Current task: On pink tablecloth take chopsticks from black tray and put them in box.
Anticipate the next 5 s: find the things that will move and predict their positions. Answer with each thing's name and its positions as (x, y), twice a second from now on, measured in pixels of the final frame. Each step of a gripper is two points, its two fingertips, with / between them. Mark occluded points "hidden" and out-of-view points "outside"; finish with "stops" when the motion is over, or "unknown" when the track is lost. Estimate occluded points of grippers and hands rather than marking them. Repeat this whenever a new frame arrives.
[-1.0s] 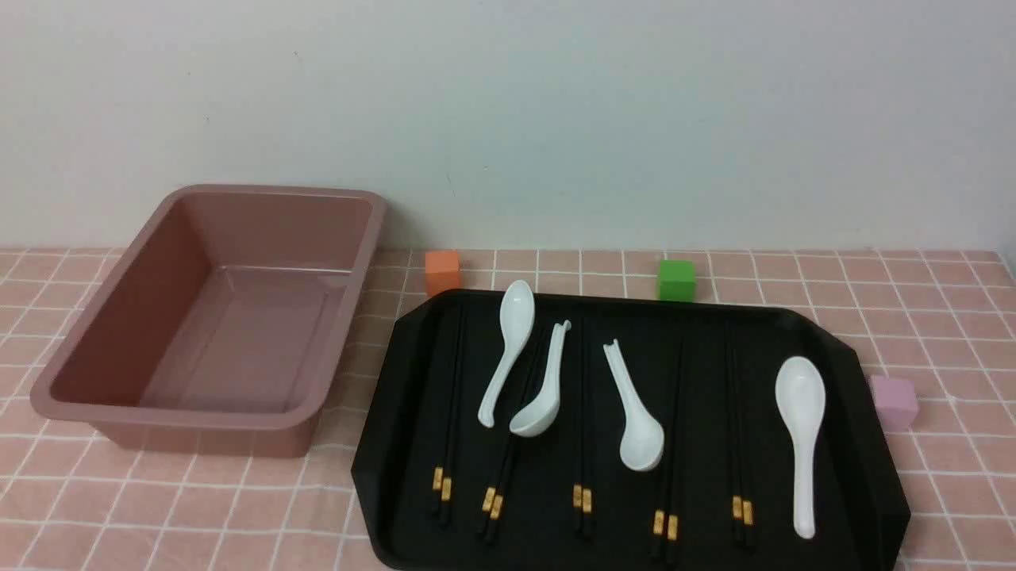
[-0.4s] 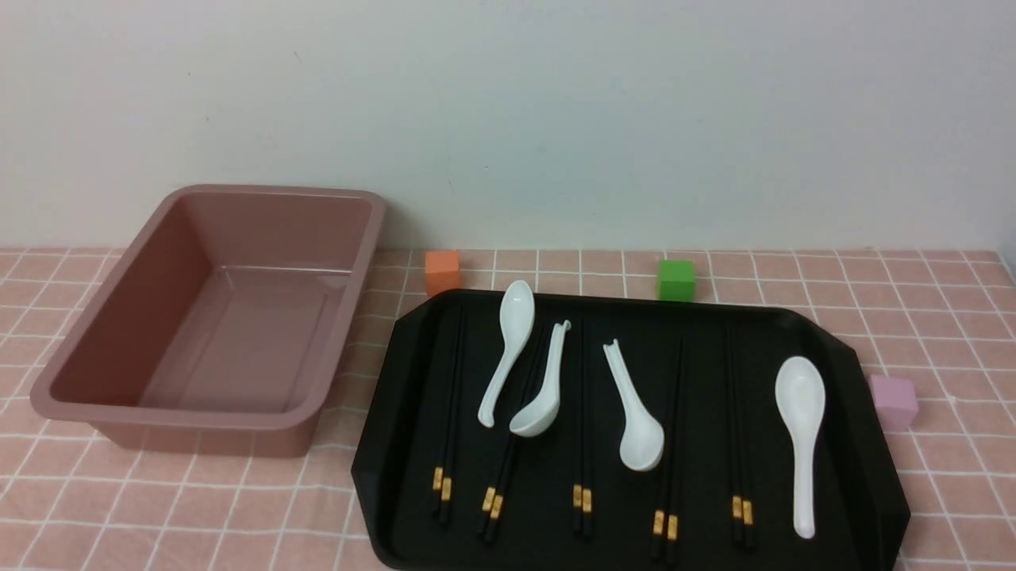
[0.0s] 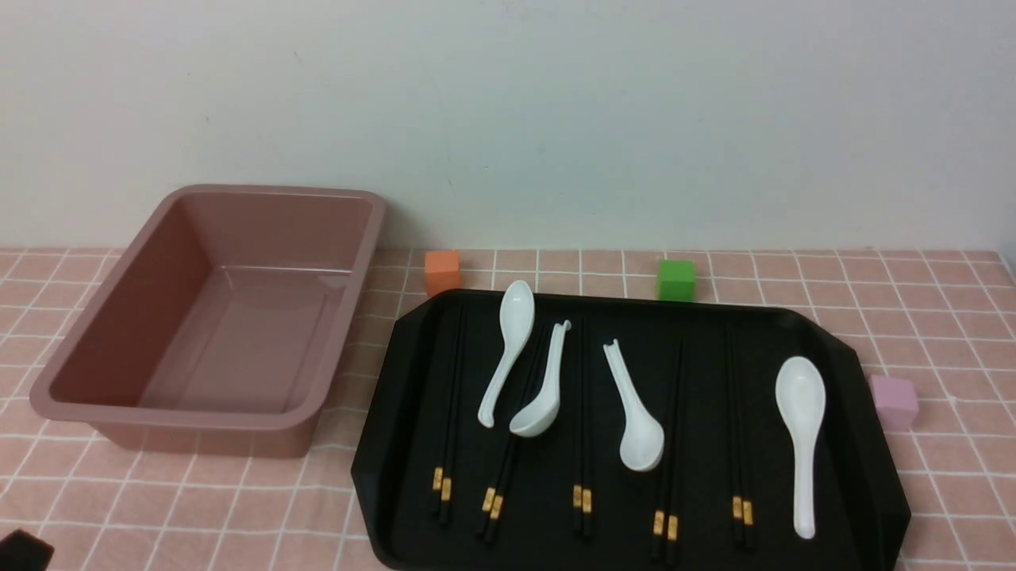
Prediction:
black chopstick with gold band: (446, 412) (446, 412) (446, 412) (446, 412) (446, 412) (446, 411) (447, 406) (446, 393) (390, 279) (250, 264) (253, 328)
black chopstick with gold band: (454, 419) (454, 419) (454, 419) (454, 419) (454, 419) (454, 418) (454, 412) (452, 399) (395, 285) (254, 271) (270, 329)
robot's left gripper: outside/(33, 550) (45, 518)/(47, 514) (178, 441)/(178, 441) (429, 482)/(429, 482) (421, 467)/(454, 470) (423, 460)/(465, 464) (423, 471)/(451, 474) (428, 473)/(445, 475) (405, 336)/(424, 338) (195, 333)/(215, 333) (185, 319)/(228, 320)

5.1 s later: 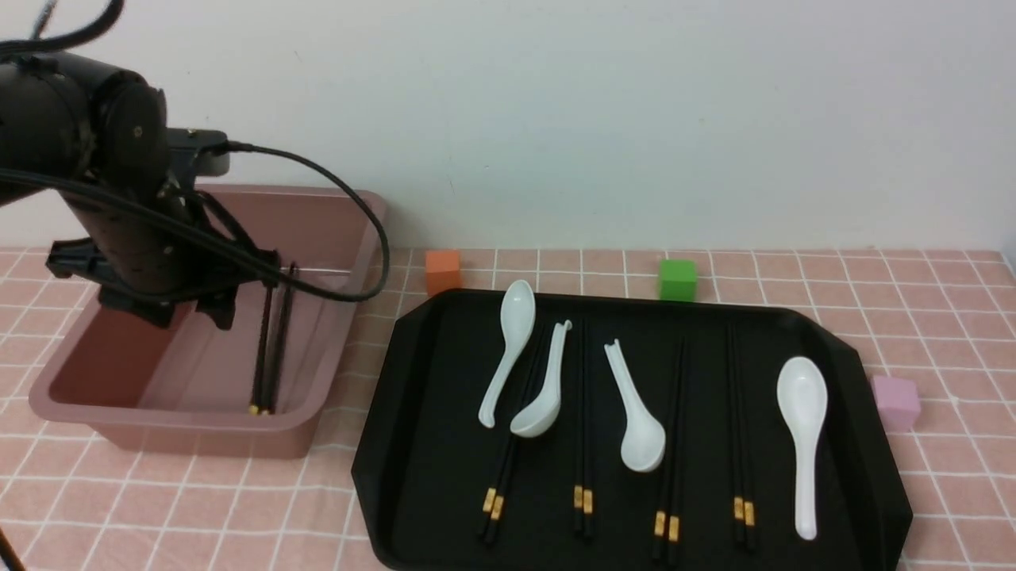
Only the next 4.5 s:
robot's left gripper: (172, 315)/(226, 316) (61, 218)/(70, 216) outside outside outside outside outside stops

